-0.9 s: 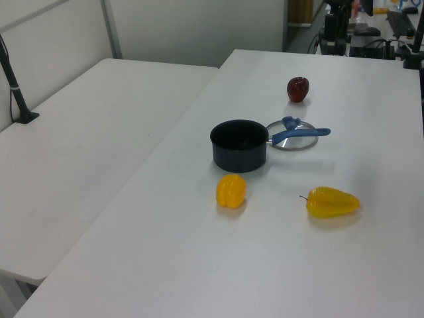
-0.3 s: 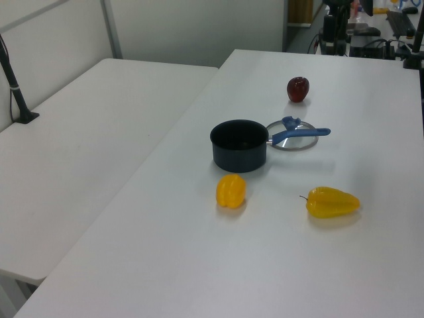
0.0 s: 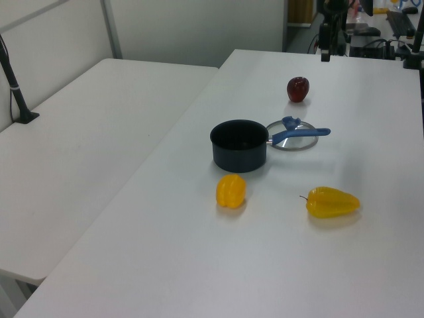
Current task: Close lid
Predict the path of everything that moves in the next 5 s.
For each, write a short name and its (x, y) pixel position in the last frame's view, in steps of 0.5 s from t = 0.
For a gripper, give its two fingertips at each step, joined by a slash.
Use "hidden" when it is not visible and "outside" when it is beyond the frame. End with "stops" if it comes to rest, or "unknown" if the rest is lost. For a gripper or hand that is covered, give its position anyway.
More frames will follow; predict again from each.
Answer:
glass pot lid with blue knob: (292, 134) (292, 134) (292, 134) (292, 134) (292, 134) (292, 134) (292, 134) (292, 134) (292, 134) (294, 131) (289, 111)
gripper: (333, 47)/(325, 61) (318, 79)/(313, 93) (309, 98)/(303, 112) (301, 110)/(294, 124) (298, 114)/(291, 127) (298, 116)/(291, 128) (295, 117)/(289, 127) (296, 114)/(289, 127) (296, 117)/(289, 129) (295, 120)/(290, 128) (293, 97)/(288, 106)

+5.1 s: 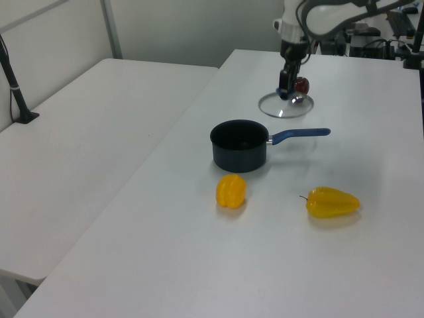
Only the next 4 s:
glass pot lid with blue knob: (286, 103) (267, 101) (250, 117) (244, 126) (238, 127) (238, 130) (240, 133) stops
gripper: (290, 90)/(285, 98) (270, 85)/(266, 94) (252, 101)/(250, 111) (246, 111)/(245, 121) (241, 110)/(239, 121) (240, 114)/(238, 125) (243, 117)/(241, 128) (247, 101)/(243, 117) (306, 58)/(299, 75)

